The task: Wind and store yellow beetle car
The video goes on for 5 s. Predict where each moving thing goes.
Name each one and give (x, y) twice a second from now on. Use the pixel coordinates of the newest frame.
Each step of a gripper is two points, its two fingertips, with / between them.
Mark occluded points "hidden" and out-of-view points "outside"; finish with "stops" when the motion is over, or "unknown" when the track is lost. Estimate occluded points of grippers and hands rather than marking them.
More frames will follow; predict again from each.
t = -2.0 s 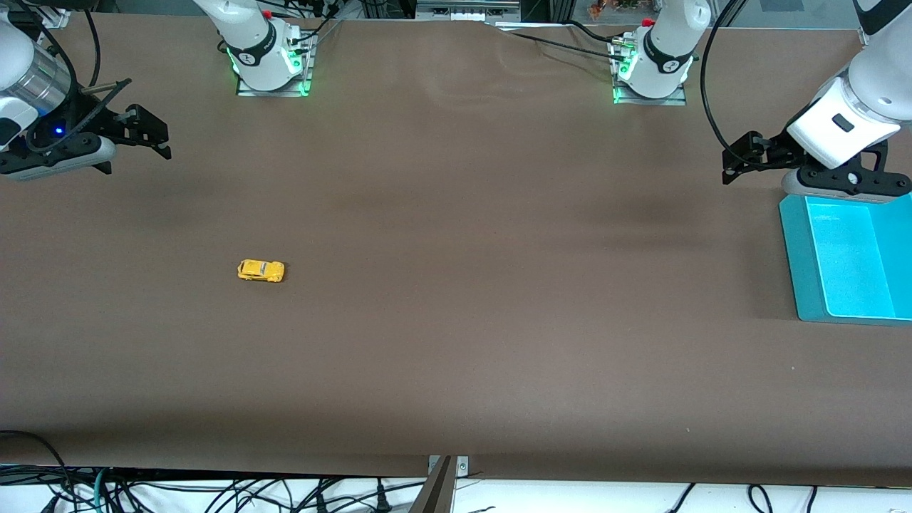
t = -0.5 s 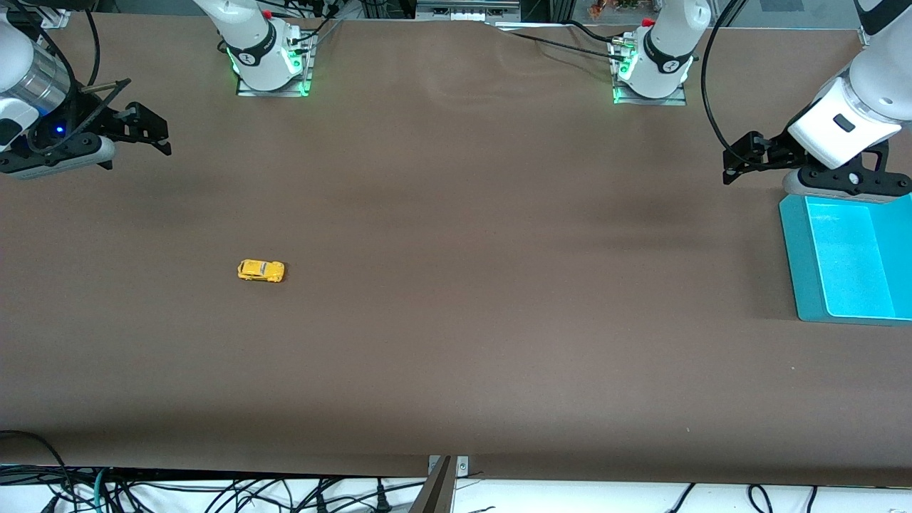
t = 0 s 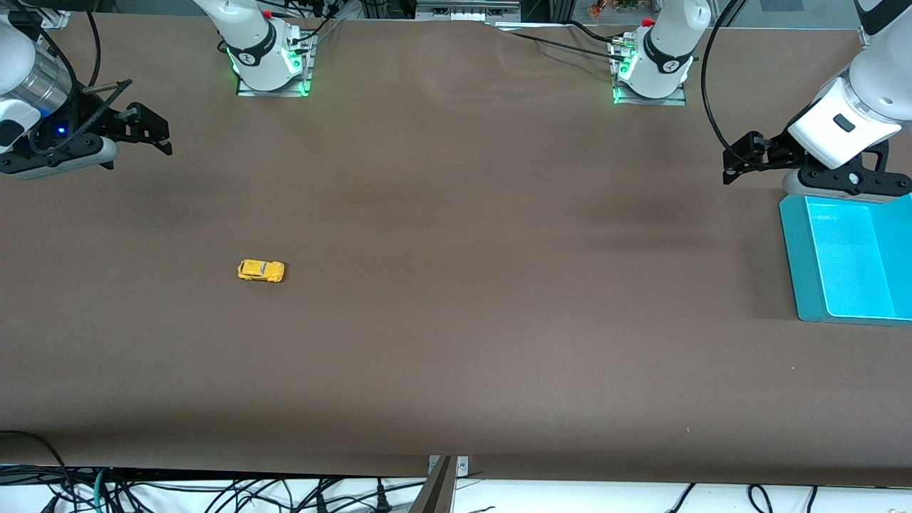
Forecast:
yellow toy beetle car: (261, 271) (261, 271) (261, 271) (261, 271) (261, 271) (261, 270) (262, 269) (264, 269) (258, 270) (217, 272) (188, 273)
robot's right gripper: (113, 164)/(167, 150) (134, 183)/(185, 169) (193, 228)/(230, 200) (243, 269)/(258, 233) (255, 281)/(267, 246) (262, 276)/(267, 259) (263, 277)/(265, 263) (265, 277)/(267, 263) (262, 277)/(263, 263) (217, 280)/(219, 266) (183, 281)/(185, 267)

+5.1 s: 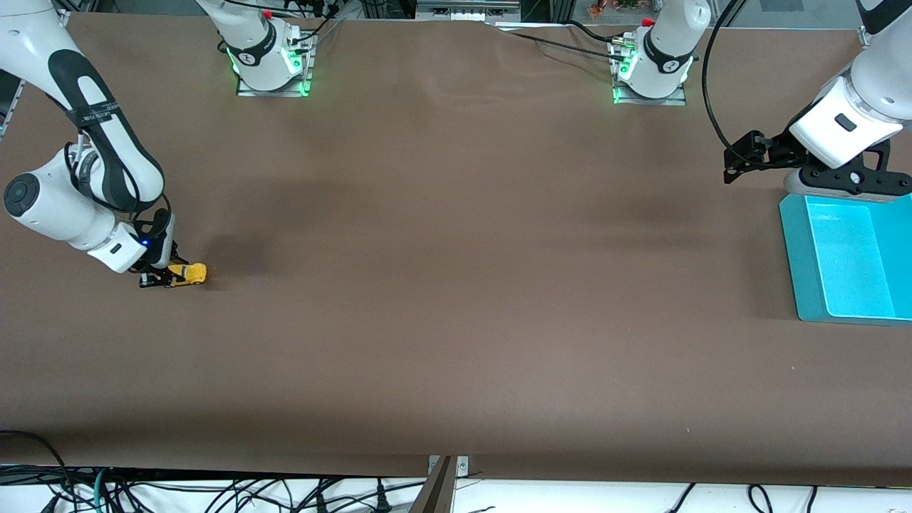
yellow toy beetle car: (184, 274) (191, 273) (265, 265) (340, 257) (401, 250) (428, 247) (455, 244) (472, 242) (472, 242) (478, 244) (533, 247)
robot's left gripper: (728, 178)/(784, 184) (728, 178)/(784, 184) (725, 180)/(781, 186) (717, 188)/(770, 194) (695, 199)/(745, 213) (592, 208)/(623, 240) (518, 213)/(532, 250) (483, 227)/(491, 263) (476, 227)/(481, 261) (468, 231)/(470, 247) (523, 230)/(528, 248)
robot's right gripper: (183, 281)/(185, 267) (188, 284)/(190, 265) (190, 298)/(193, 261) (153, 296)/(160, 254) (106, 266)/(130, 221) (110, 220)/(154, 181) (114, 187)/(169, 172) (116, 180)/(171, 173) stops

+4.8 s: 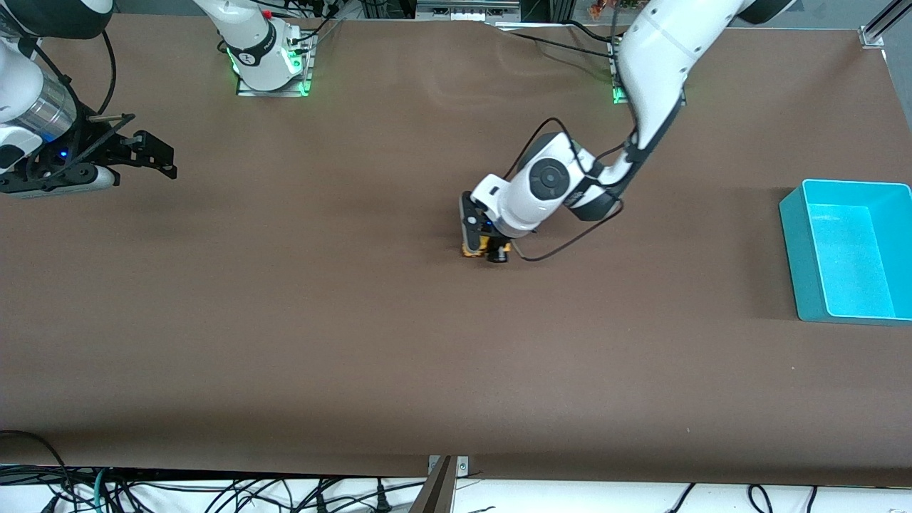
yellow toy beetle car: (484, 247) (584, 246) (718, 234) (825, 218) (843, 224) (834, 237) stops
robot's left gripper: (481, 235)/(483, 252) (584, 230)/(592, 249) (722, 229)/(728, 249) (832, 204)/(834, 225) (851, 212)/(849, 231) (837, 227)/(834, 251) (850, 220)/(850, 258) (828, 201)/(845, 243) (762, 210)/(798, 243) (716, 198)/(767, 218) (732, 196)/(785, 201)

